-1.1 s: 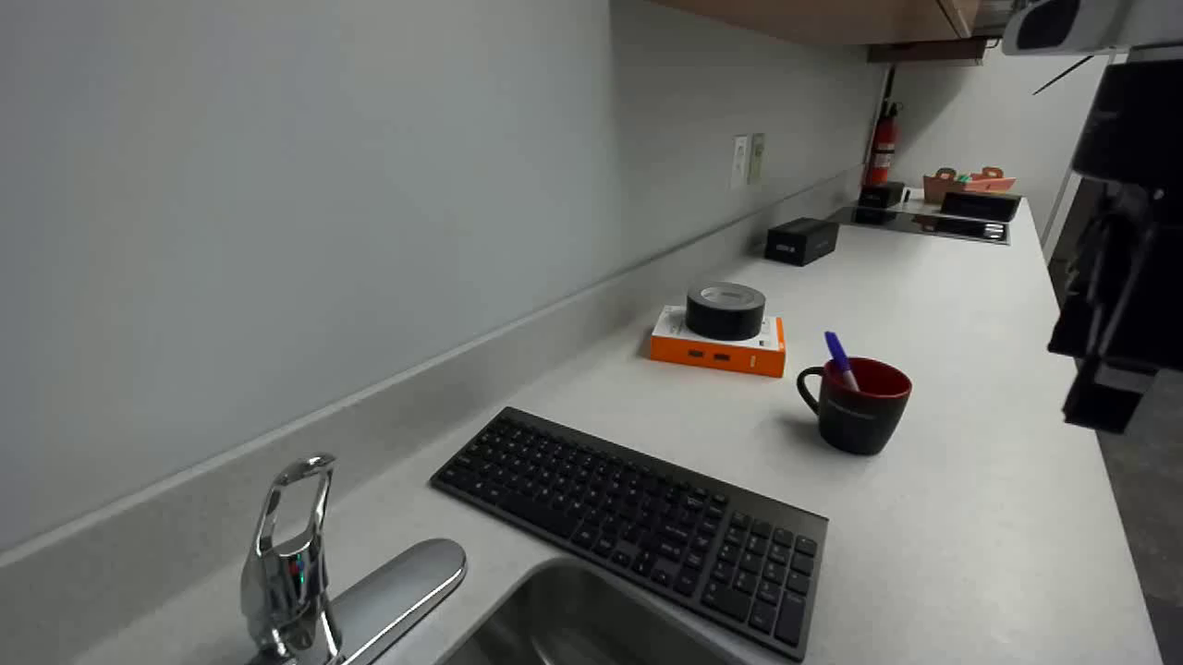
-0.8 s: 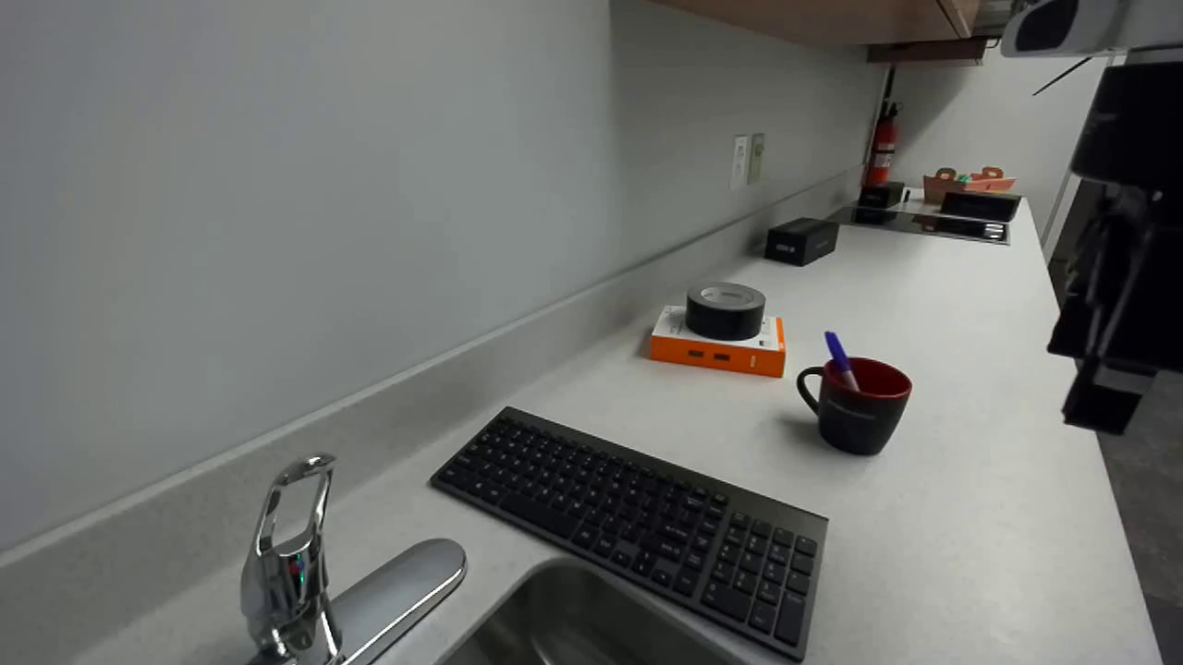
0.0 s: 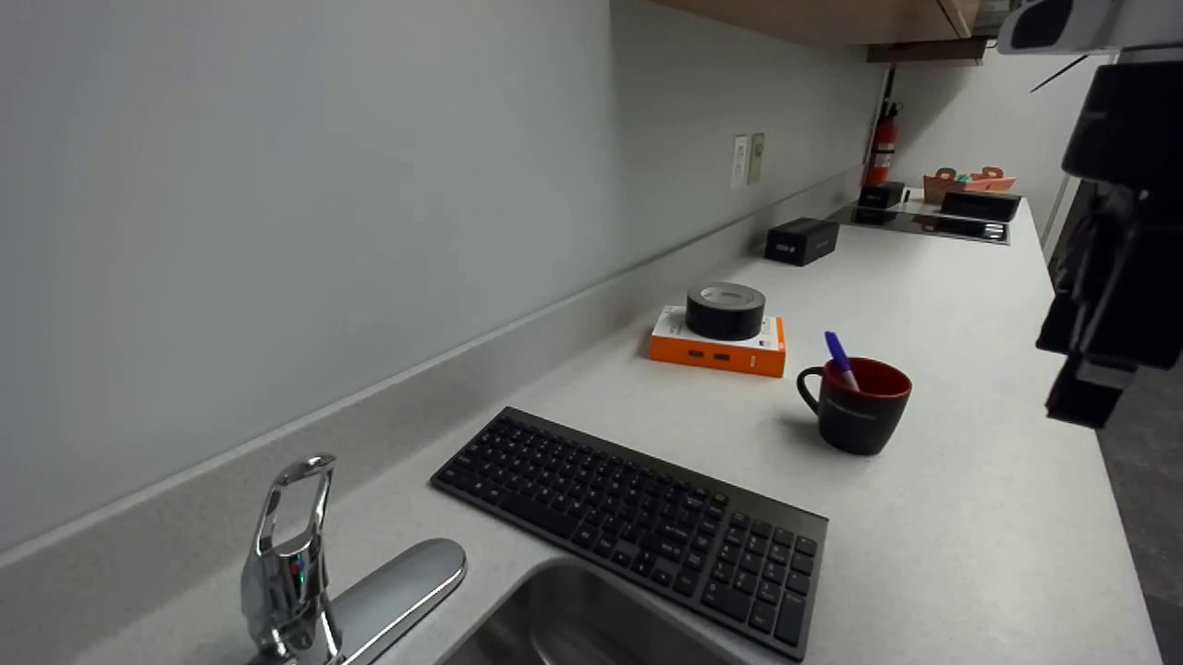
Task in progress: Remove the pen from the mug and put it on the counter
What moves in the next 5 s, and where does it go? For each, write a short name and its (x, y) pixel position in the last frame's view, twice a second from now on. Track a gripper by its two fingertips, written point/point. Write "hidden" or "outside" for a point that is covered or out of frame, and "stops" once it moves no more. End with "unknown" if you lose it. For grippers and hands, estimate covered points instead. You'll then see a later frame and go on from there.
gripper: (1058, 347)/(1070, 412) (962, 322)/(931, 358) (953, 304)/(907, 317) (951, 305)/(906, 319) (923, 298)/(874, 311) (894, 306)/(841, 322) (899, 320)/(843, 338) (896, 321)/(837, 340) (884, 323)/(823, 342) (865, 330)/(808, 345) (837, 344)/(816, 349)

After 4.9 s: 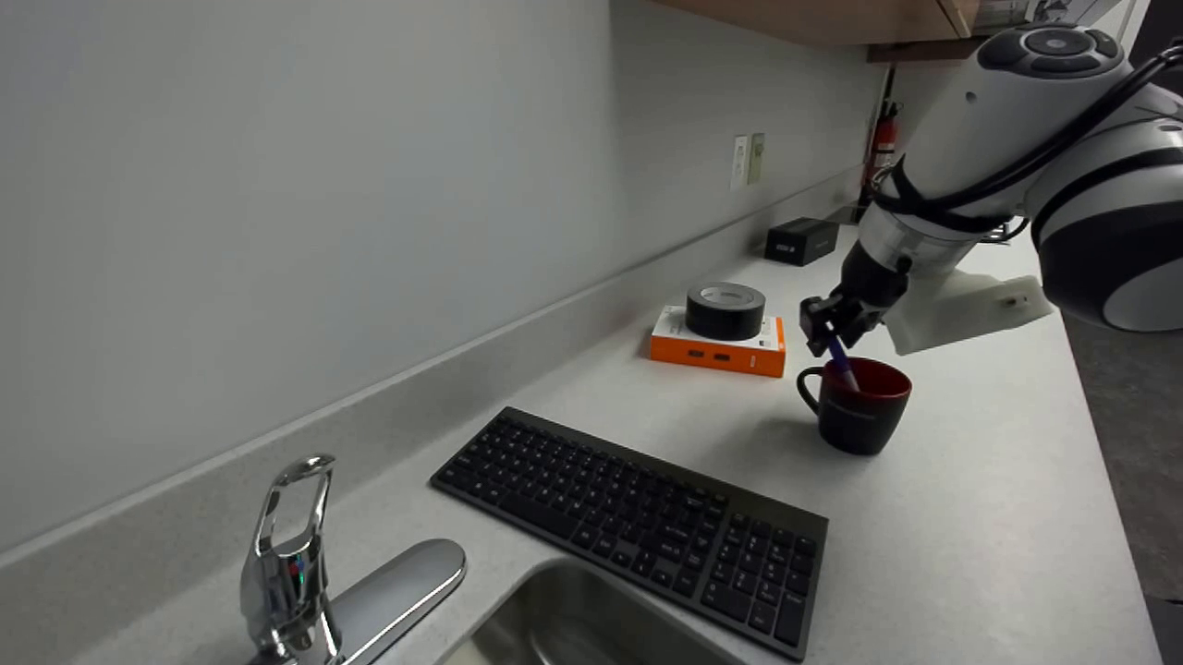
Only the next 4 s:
purple-capped pen: (852, 384) (856, 382) (860, 355) (863, 369) (865, 410) (867, 452) (864, 463) stops
gripper: (843, 341)/(812, 349) (831, 342)/(822, 344) (843, 294)/(834, 296) (828, 318)/(819, 320) (841, 344)/(831, 347) (829, 412)/(821, 416) (827, 390)/(792, 407) (831, 364)/(774, 390) (824, 353)/(766, 378)

